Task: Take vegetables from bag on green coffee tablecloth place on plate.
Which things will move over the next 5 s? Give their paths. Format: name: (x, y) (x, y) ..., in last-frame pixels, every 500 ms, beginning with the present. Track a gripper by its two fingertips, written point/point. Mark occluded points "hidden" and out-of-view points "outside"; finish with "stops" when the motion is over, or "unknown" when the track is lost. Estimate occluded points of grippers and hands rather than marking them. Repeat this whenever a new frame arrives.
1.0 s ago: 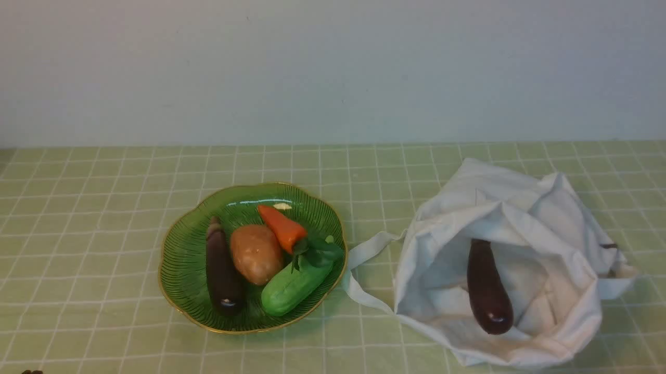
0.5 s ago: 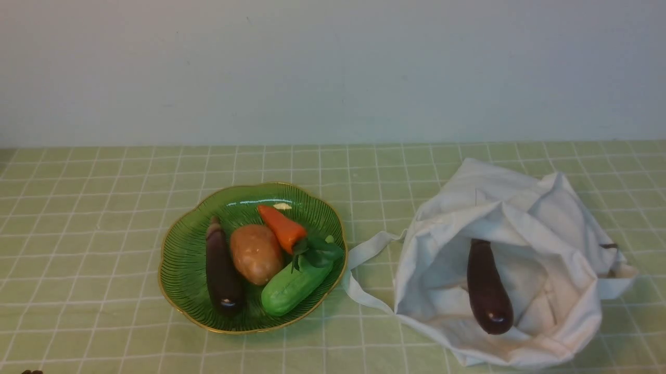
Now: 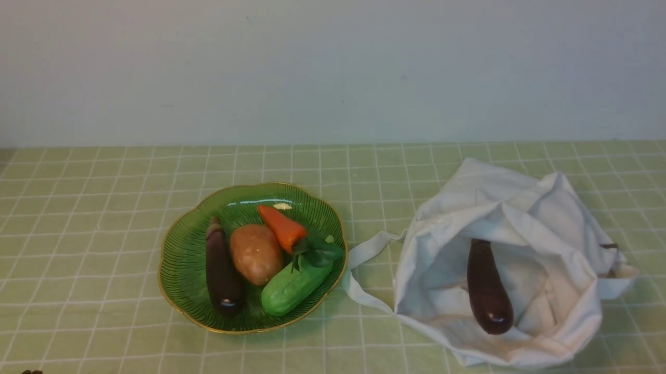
purple eggplant: (488, 286) (488, 286) (488, 286) (488, 286) (488, 286) (492, 287) (510, 293) (460, 314) (360, 297) (259, 248) (176, 284)
robot's right gripper: outside outside outside (583, 230)/(584, 230) (500, 279)/(503, 278) (472, 291)/(515, 280) (481, 311)/(512, 302) (476, 359)/(508, 351) (297, 290)/(324, 277) (221, 264)/(250, 253) (206, 250)/(254, 234)

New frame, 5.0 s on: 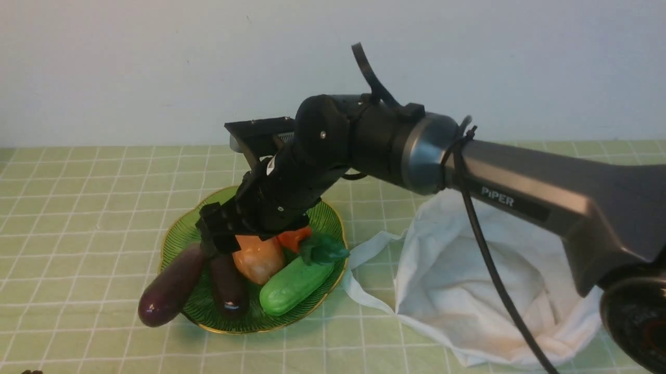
purple eggplant: (176, 284) (193, 283) stops
robot's right gripper: (206, 250)/(254, 234) (309, 101)/(310, 100) (457, 110)/(457, 110) outside outside outside outside outside stops

